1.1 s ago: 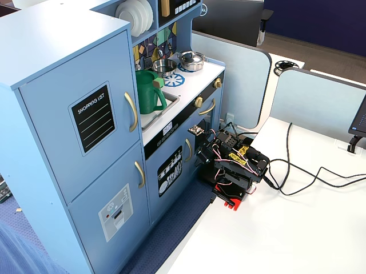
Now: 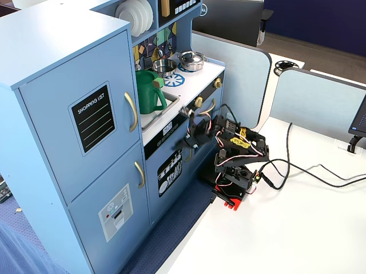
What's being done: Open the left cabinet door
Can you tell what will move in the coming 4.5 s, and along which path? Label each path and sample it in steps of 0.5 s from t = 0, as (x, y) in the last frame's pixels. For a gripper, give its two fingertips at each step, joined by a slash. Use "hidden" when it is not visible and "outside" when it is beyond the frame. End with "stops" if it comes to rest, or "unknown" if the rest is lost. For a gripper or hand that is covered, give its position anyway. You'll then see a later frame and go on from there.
blue cabinet door with shopping list: (89, 115) (89, 115) (89, 115) (92, 117) (98, 120) (98, 119) (104, 127) (109, 133) (111, 137) (111, 138)
black robot gripper: (175, 147)/(178, 151) (154, 133)/(156, 142) (133, 120)/(134, 134) (137, 118)/(139, 134) (154, 118)/(156, 134) (154, 109)/(154, 122) (156, 124)/(157, 138) (170, 145)/(173, 154) (186, 159)/(188, 163) (193, 163)/(195, 165)

